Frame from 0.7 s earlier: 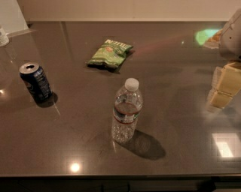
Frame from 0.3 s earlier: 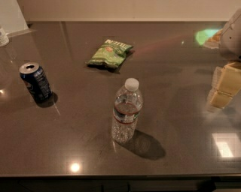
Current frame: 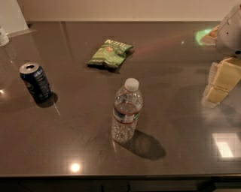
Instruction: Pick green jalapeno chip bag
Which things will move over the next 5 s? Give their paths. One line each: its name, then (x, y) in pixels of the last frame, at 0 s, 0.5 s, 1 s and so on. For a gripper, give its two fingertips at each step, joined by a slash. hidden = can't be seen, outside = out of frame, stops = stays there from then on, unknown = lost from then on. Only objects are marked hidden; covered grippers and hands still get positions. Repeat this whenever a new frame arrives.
robot gripper: (207, 105)/(201, 42) (187, 88)/(188, 32) (169, 74)/(177, 25) (152, 63)/(165, 23) (138, 60)/(153, 27) (127, 60)/(142, 31) (120, 61)/(135, 34) (113, 60)/(128, 36) (109, 61)/(124, 39) (108, 62)/(121, 42) (111, 56)/(120, 43)

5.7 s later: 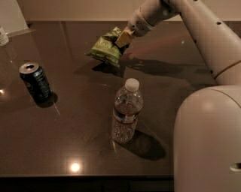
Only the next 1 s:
green jalapeno chip bag: (109, 47) (109, 37) (110, 23)
robot gripper: (116, 47)/(118, 42) (117, 35)/(120, 30) (121, 20)/(123, 15)

